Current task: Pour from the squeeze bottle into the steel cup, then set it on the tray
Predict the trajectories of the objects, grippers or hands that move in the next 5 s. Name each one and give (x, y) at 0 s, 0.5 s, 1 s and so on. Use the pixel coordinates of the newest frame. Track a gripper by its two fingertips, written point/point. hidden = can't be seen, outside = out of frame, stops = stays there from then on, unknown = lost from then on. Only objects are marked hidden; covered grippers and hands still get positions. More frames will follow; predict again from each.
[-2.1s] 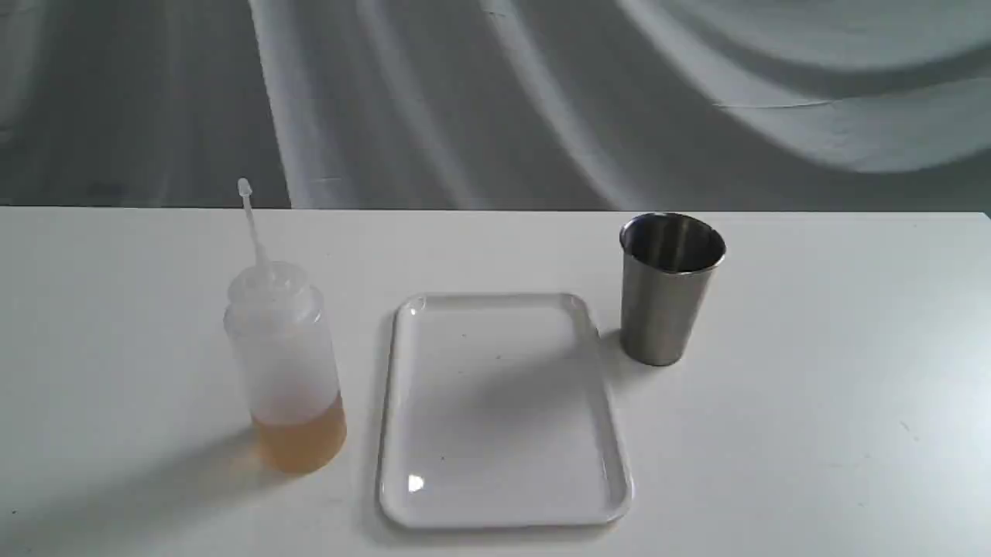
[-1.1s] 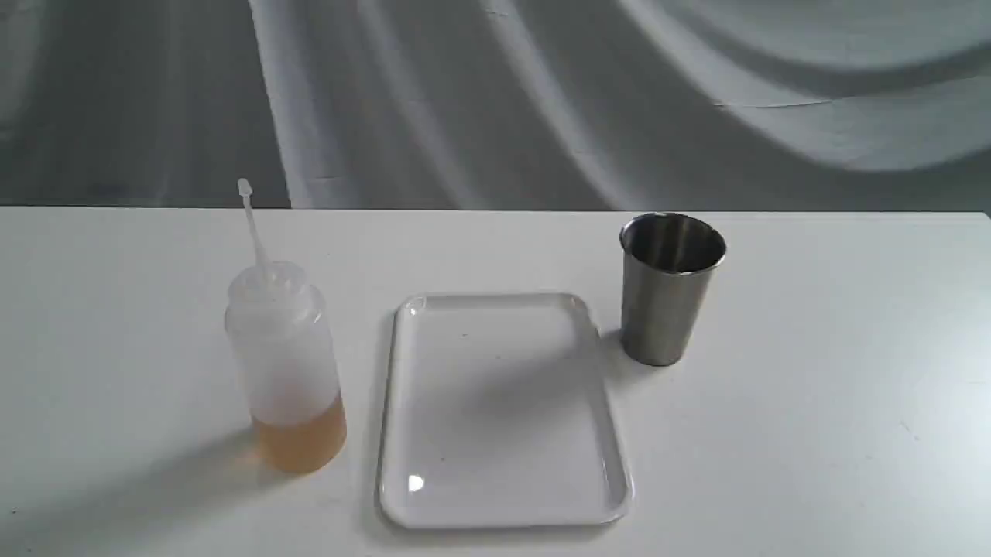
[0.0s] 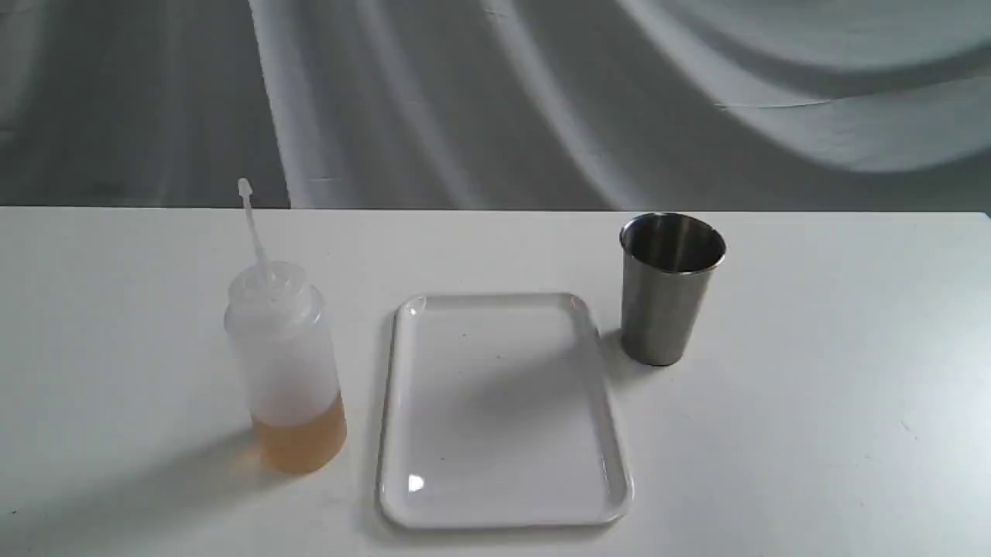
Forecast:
robot's right gripper: outside (606, 144)/(606, 144) (376, 377)/(376, 377) (363, 435)/(363, 435) (317, 420)/(333, 408) (277, 450)/(380, 381) (275, 447)/(379, 383) (266, 436)/(371, 378) (232, 428)/(334, 371) (248, 421)/(347, 367) (251, 418)/(349, 366)

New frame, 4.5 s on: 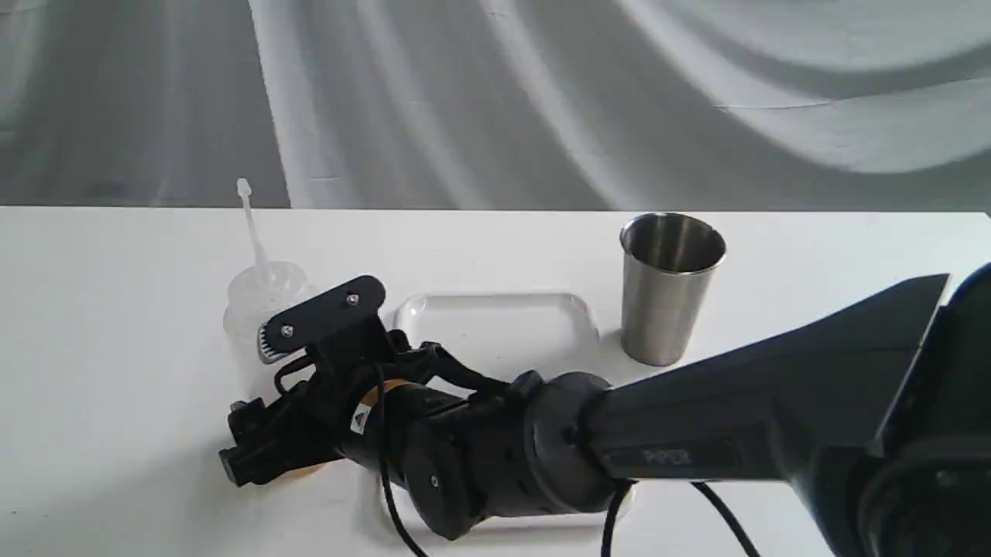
translucent squeeze bottle with amber liquid: (283, 367) (285, 367) (286, 362) (283, 355) (277, 345) (372, 207) (619, 91) (820, 120) (829, 176) (838, 186) (852, 181)
robot's right gripper: (248, 421)/(347, 367) (251, 418)/(349, 366) (248, 407)/(343, 358) (240, 399)/(332, 354) (242, 407)/(319, 363) (309, 268)/(386, 223) (596, 99)/(682, 54) (791, 178)/(878, 120) (800, 223)/(871, 156) (831, 230)/(890, 155) (853, 214)/(907, 134)

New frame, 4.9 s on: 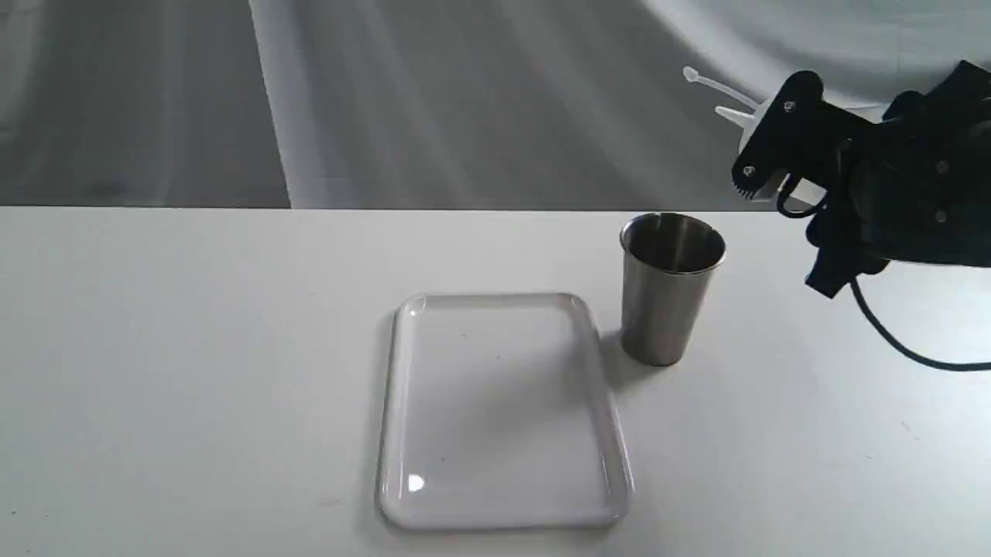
robot's right gripper: (854, 218)/(909, 139) (839, 230)/(884, 150) (846, 216)/(883, 137) (858, 196)/(884, 113) (858, 196)/(876, 113) (869, 194)/(883, 109) (856, 194)/(870, 109) (854, 194)/(869, 109) (879, 190)/(875, 105) (887, 189)/(869, 106) (889, 188)/(867, 106)

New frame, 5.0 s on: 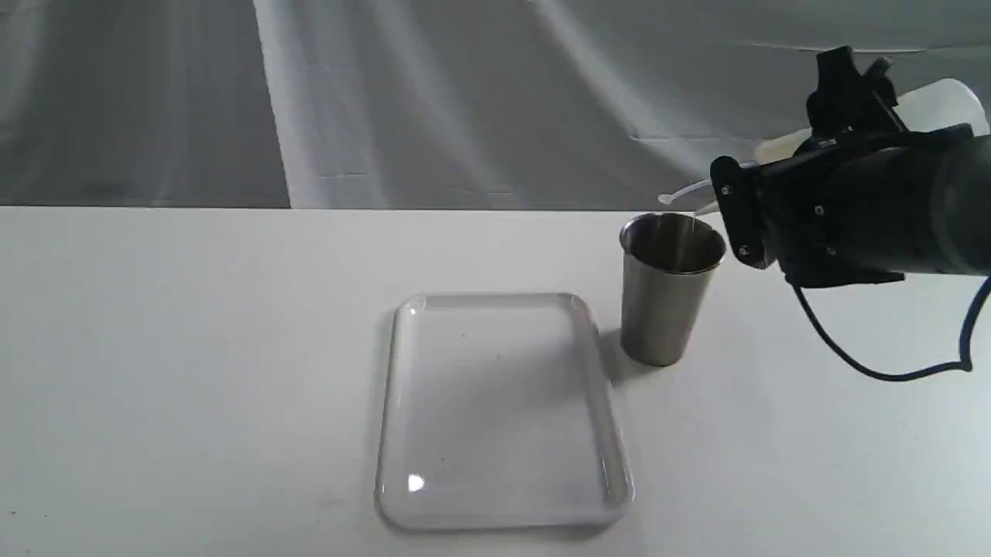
translucent squeeze bottle with amber liquid: (864, 166) (865, 167) (865, 166) (861, 163) (864, 156) (878, 132) (884, 88) (697, 88) (592, 93) (525, 141) (522, 243)
robot's right gripper: (889, 188)/(867, 106) (892, 187)/(865, 106) (892, 186)/(864, 107) (870, 188)/(887, 104) (838, 171)/(922, 121) (846, 136)/(944, 101) (847, 76)/(958, 61) (639, 115)/(722, 100) (543, 63)/(620, 50) (464, 176)/(532, 155) (479, 282)/(545, 259)

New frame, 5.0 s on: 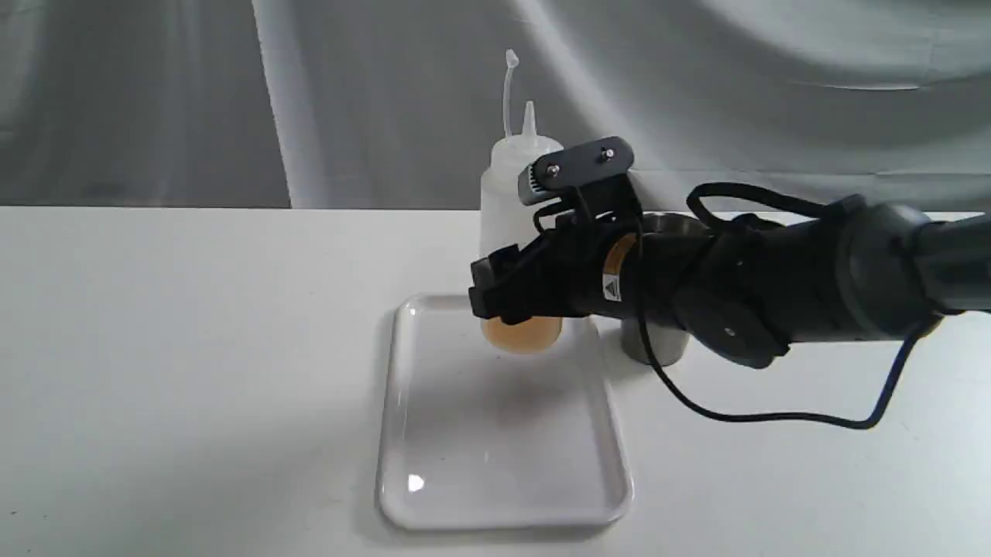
translucent squeeze bottle with amber liquid: (522, 243) (486, 292) (486, 303) (493, 306) (493, 314) (489, 324) (492, 326) (495, 328) stops
robot's right gripper: (479, 282)/(545, 259) (448, 332)/(512, 299) (451, 346)/(511, 304) (462, 353)/(521, 309) (457, 353)/(519, 314) (456, 365)/(518, 326) (456, 365)/(518, 327) (450, 377)/(528, 327) (444, 338)/(538, 281) (460, 213)/(571, 154) (604, 157)/(718, 97)

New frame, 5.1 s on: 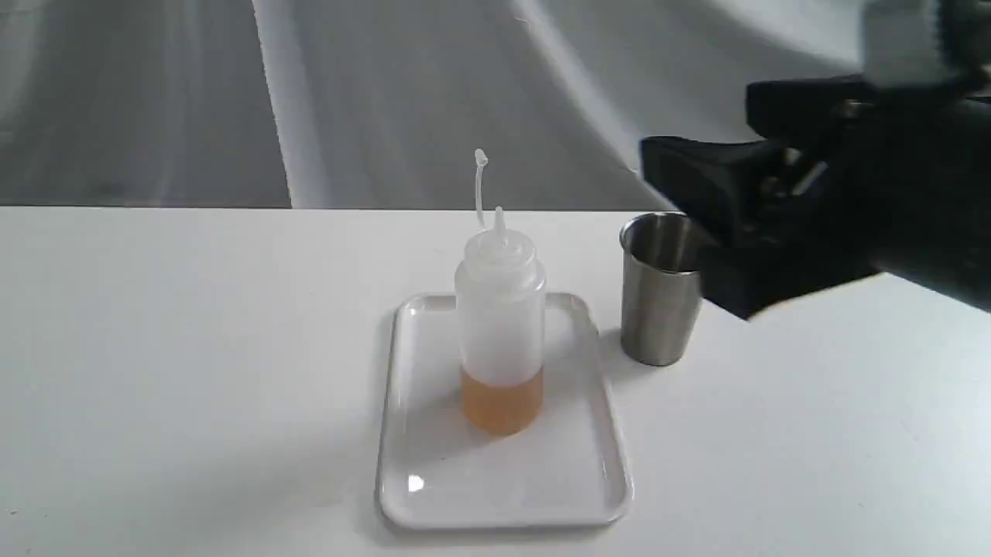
robot's right gripper: (659, 153)/(758, 100) (904, 233)/(904, 233) outside outside outside outside outside outside stops

